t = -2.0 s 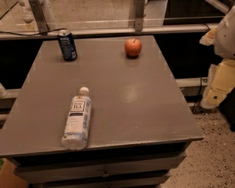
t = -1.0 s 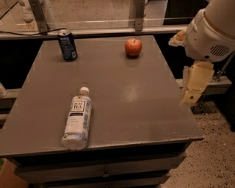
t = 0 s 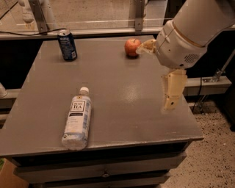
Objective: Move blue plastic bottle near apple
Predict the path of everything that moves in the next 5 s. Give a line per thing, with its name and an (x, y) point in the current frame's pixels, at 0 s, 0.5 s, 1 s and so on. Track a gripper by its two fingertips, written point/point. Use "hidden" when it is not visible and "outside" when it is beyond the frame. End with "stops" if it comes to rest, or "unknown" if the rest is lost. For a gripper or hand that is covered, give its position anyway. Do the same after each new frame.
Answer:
clear plastic tea bottle: (78, 120) (78, 120) (78, 120) (78, 120) (78, 120) (78, 120) (78, 120) (78, 120) (81, 118) (88, 109) (100, 88)
robot gripper with yellow fingers: (137, 52)/(166, 111) (126, 51)/(164, 110) (103, 62)/(151, 114) (80, 76)/(137, 120) (61, 87)/(124, 123) (48, 96)/(113, 123) (40, 99)/(107, 122) (53, 106)/(97, 120) (67, 108)/(96, 118) (79, 100)/(103, 111) (94, 78)/(115, 94)

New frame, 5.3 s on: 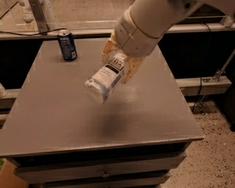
clear plastic tea bottle: (109, 75) (120, 65) (131, 56) (140, 50) (144, 48) (148, 47) (152, 48) (153, 50) (150, 50) (147, 48) (148, 45)
robot gripper with yellow fingers: (104, 63)/(123, 82) (114, 54)/(133, 74) (125, 45)/(143, 65) (134, 38)/(151, 58) (138, 37)/(154, 55) (143, 36)/(158, 52) (148, 37)/(161, 52) (148, 41)/(162, 54) (145, 41)/(159, 54) (142, 40)/(156, 53) (143, 37)/(157, 49)

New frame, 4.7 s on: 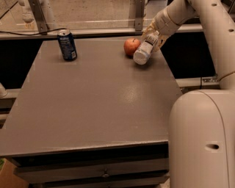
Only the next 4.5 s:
clear plastic tea bottle: (146, 47) (148, 45) (152, 41) (152, 41) (152, 41) (149, 45) (146, 50) stops
robot gripper with yellow fingers: (142, 39)/(155, 51) (144, 36)/(158, 48) (148, 33)/(160, 46) (148, 33)/(161, 46) (147, 32)/(160, 45) (143, 31)/(162, 50) (137, 28)/(170, 59) (138, 26)/(171, 59) (138, 16)/(170, 53) (145, 4)/(174, 46)

